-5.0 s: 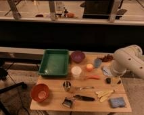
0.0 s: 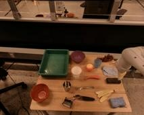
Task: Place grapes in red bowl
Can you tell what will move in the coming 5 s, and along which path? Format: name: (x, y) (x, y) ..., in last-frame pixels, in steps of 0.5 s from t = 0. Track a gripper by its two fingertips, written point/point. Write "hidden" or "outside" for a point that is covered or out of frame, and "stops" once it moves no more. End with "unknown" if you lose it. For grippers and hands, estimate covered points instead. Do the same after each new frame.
robot's right gripper: (119, 78)/(110, 64) (119, 76)/(110, 63) (119, 75)/(110, 62) (118, 74)/(110, 62) (118, 74)/(110, 61) (118, 73)/(110, 61) (118, 73)/(110, 61) (117, 73)/(109, 61) (117, 70)/(109, 59) (115, 66)/(107, 55) (114, 65)/(106, 54)

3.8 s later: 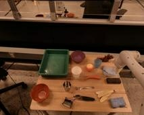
robot's right gripper: (117, 72)/(109, 61) (115, 67)/(108, 56) (114, 66)/(107, 55) (113, 64)/(105, 53) (112, 64)/(104, 53) (111, 63)/(103, 53) (110, 63)/(103, 53) (111, 64)/(104, 55) (113, 65)/(106, 56) (112, 65)/(107, 58) (112, 65)/(104, 55)

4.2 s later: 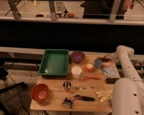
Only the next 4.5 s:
dark red grapes: (106, 59) (105, 59) (105, 59) (105, 59) (105, 59) (104, 59) (104, 59) (105, 58) (107, 56) (109, 54)
robot's right gripper: (111, 65)/(106, 58) (112, 65)/(105, 56) (111, 65)/(104, 55) (110, 63)/(102, 54) (109, 62)/(102, 53) (106, 62)/(101, 56) (105, 59)/(104, 58) (106, 58)/(106, 57) (108, 56)/(108, 55) (110, 53)/(110, 53)

